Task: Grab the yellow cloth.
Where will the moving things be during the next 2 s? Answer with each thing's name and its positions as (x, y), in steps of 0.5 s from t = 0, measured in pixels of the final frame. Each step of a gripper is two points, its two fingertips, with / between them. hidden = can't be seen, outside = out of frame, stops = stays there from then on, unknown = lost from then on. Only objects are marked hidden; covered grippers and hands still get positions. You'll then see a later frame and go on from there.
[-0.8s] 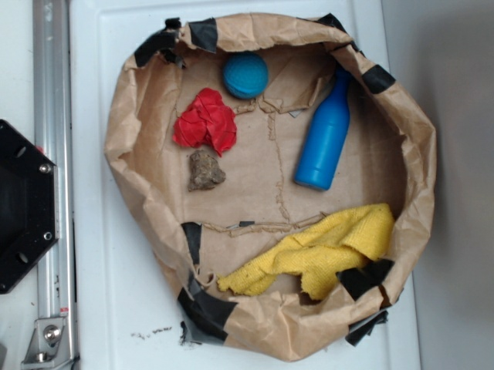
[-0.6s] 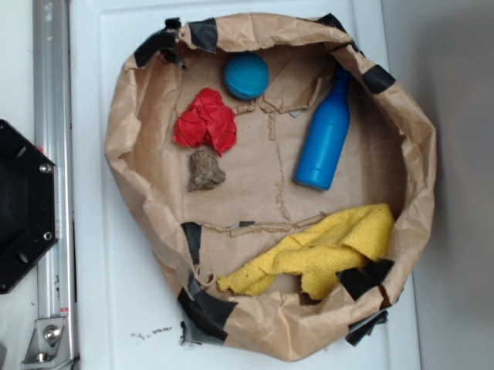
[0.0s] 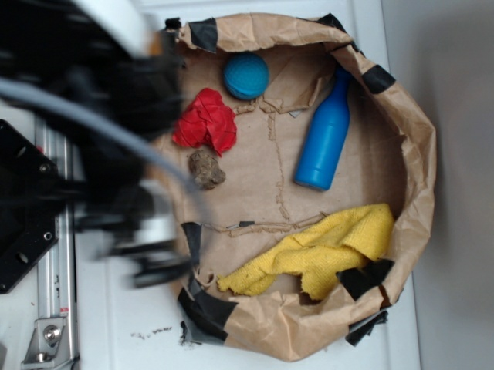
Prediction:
yellow cloth: (321, 251) (322, 252) (326, 254) (325, 254) (307, 202)
blue plastic bottle: (324, 135) (328, 134) (347, 131) (352, 131) hidden
black robot gripper: (147, 96)/(139, 208) (297, 141)/(290, 231) (333, 192)/(330, 251) (343, 226)/(342, 252) (326, 179)/(324, 198)

